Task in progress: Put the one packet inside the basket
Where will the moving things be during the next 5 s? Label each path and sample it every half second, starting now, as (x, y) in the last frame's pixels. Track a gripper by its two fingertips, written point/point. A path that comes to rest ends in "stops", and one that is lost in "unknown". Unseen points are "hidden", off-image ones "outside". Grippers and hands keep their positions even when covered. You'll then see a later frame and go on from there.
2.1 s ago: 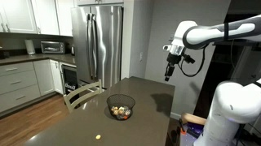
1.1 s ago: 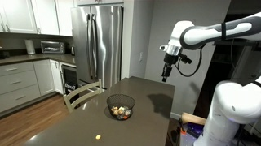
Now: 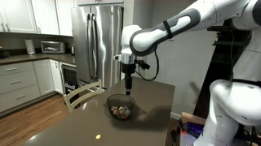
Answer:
gripper: (128, 87)/(129, 94) (110, 106)/(112, 115) (100, 115)/(102, 125) (100, 119)/(102, 130) (97, 125)/(99, 137) (99, 131)/(102, 144) (96, 135)/(98, 141) (94, 131)/(94, 131) (96, 127)/(98, 133) (97, 126)/(101, 138) (98, 131)/(101, 141)

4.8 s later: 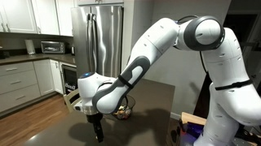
small yellow packet: (98, 137) (98, 137) (98, 137) hidden hidden hidden hidden (98, 137) (98, 138) (98, 139) (97, 129)
gripper: (97, 128)/(101, 140) (98, 134)/(100, 140) (99, 137)/(99, 137) (99, 136)/(100, 139) (97, 130)/(99, 138) (96, 127)/(99, 139) (97, 128)/(100, 140) (98, 129)/(101, 141) (99, 134)/(101, 141) (100, 137)/(100, 138) (98, 130)/(98, 130)

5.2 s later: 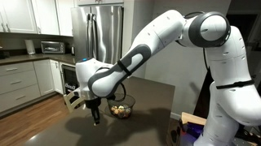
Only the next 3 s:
small yellow packet: (96, 124) (99, 101) (113, 96) (126, 102) (127, 111) stops
gripper: (98, 122)/(98, 123) (99, 101)/(99, 101) (115, 95)/(115, 95) (127, 101)/(127, 103) (129, 98)/(127, 104) (127, 93)/(125, 101) (124, 93)/(121, 101)

